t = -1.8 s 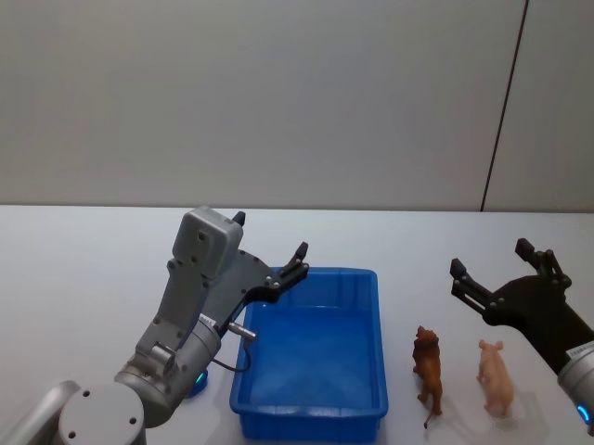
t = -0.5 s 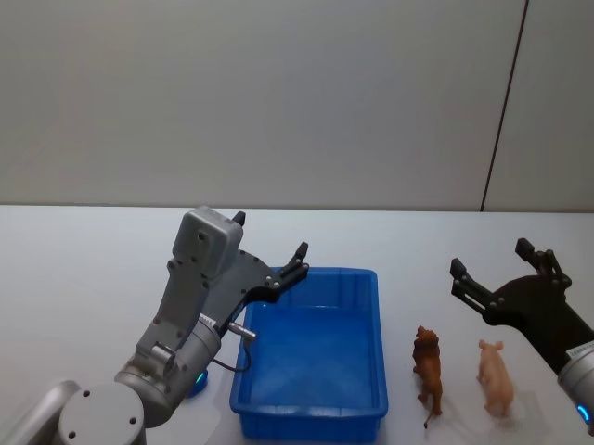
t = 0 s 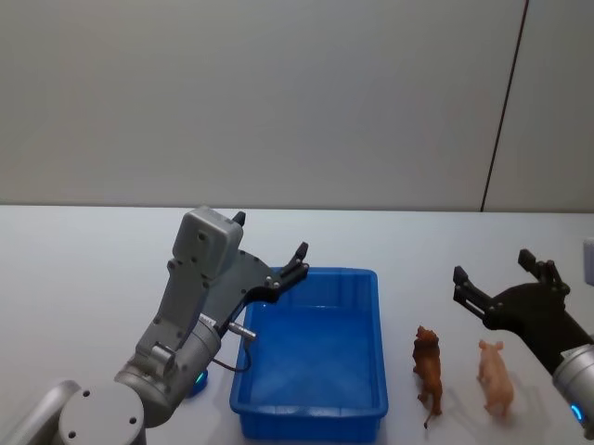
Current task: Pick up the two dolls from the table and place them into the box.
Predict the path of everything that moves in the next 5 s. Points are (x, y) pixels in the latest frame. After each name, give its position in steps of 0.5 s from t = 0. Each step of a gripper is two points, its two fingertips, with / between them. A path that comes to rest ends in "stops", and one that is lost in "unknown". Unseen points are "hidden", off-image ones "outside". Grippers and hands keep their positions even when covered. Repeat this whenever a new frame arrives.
pink toy pig: (496, 377) (496, 377) (496, 377) (496, 377) (496, 377) (496, 374) (496, 353) (479, 318) (435, 292) (368, 306) (314, 370)
robot's right gripper: (456, 276)/(517, 258) (461, 311)/(521, 295) (475, 352)/(534, 339) (477, 383)/(535, 371) (471, 392)/(523, 381) (479, 389)/(506, 383) (483, 370)/(505, 366) (469, 332)/(492, 326) (421, 311)/(442, 301) (359, 310)/(378, 297) (300, 328)/(330, 303)

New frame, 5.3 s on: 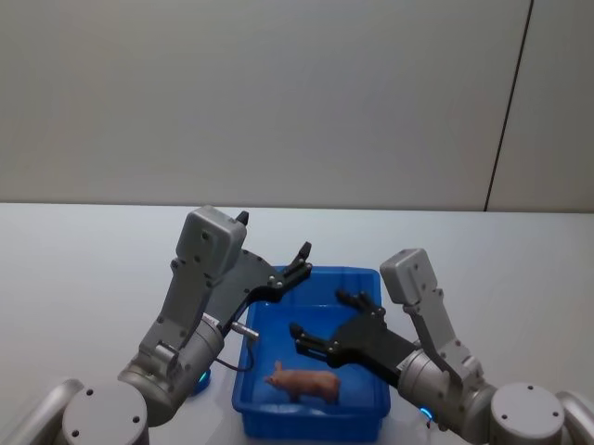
brown toy lion: (428, 370) (428, 370) (428, 370) (428, 370) (428, 370) (428, 370) (428, 370) (430, 350) (420, 306) (377, 282) (337, 309)
robot's right gripper: (291, 331)/(333, 298) (322, 317)/(370, 288) (378, 333)/(432, 309) (404, 360)/(460, 337) (408, 377)/(464, 357) (407, 383)/(457, 366) (412, 379)/(439, 370) (420, 364)/(439, 358) (410, 318)/(429, 312) (364, 289)/(382, 282) (321, 296)/(358, 279)

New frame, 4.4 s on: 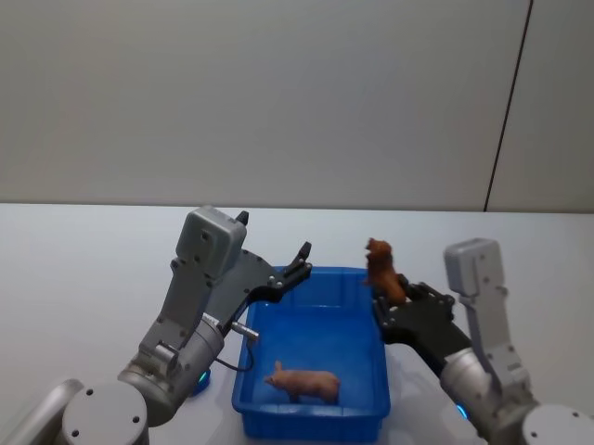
brown toy lion: (385, 276) (345, 304) (305, 331) (289, 342) stops
robot's left gripper: (240, 215)/(299, 244) (240, 215)/(299, 244) (240, 215)/(299, 244) (240, 215)/(299, 244) (240, 215)/(299, 244) (234, 219)/(293, 247) (205, 242)/(264, 264) (168, 279)/(227, 293) (151, 313)/(207, 325) (149, 335)/(203, 349) (159, 335)/(210, 349)
robot's right gripper: (374, 292)/(392, 284) (328, 294)/(360, 280) (311, 297)/(362, 275) (353, 295)/(407, 278) (401, 296)/(458, 283) (418, 297)/(477, 286) (423, 297)/(482, 287) stops

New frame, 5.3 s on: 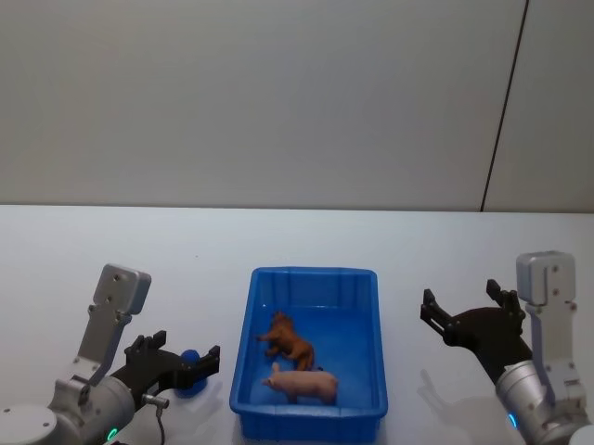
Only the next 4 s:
small round blue toy: (192, 375) (192, 375) (192, 375) (192, 370) (200, 334) (238, 319) (292, 327) (346, 336) (312, 315)
robot's left gripper: (162, 334)/(213, 349) (167, 340)/(216, 355) (180, 345)/(208, 354) (185, 349)/(197, 352) (191, 318)/(199, 322) (222, 265)/(227, 268) (269, 239)/(275, 244) (316, 226)/(339, 248) (332, 217)/(369, 260)

